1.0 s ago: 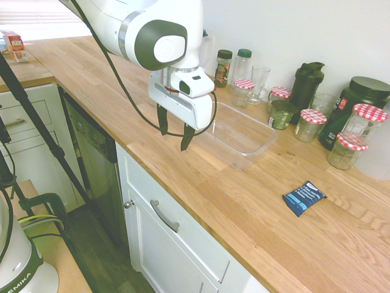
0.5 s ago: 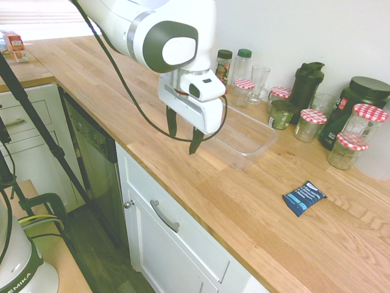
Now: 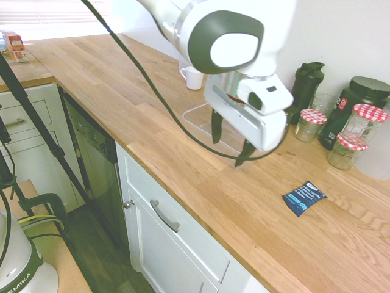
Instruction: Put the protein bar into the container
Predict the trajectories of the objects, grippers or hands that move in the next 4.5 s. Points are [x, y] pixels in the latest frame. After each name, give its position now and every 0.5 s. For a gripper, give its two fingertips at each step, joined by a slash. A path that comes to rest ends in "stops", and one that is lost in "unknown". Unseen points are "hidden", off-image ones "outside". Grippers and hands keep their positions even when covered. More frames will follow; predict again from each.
blue protein bar: [303, 198] [303, 198] [303, 198] [303, 198] [303, 198] [303, 198] [301, 198] [288, 181] [268, 154] [249, 127]
gripper: [238, 163]/[217, 142] [282, 184]/[260, 160] [316, 190]/[291, 166] [323, 204]/[298, 181] [318, 204]/[293, 182] [317, 204]/[293, 182] [316, 203]/[294, 185] [311, 199]/[300, 189] [304, 162]/[293, 154] [260, 124]/[250, 119]

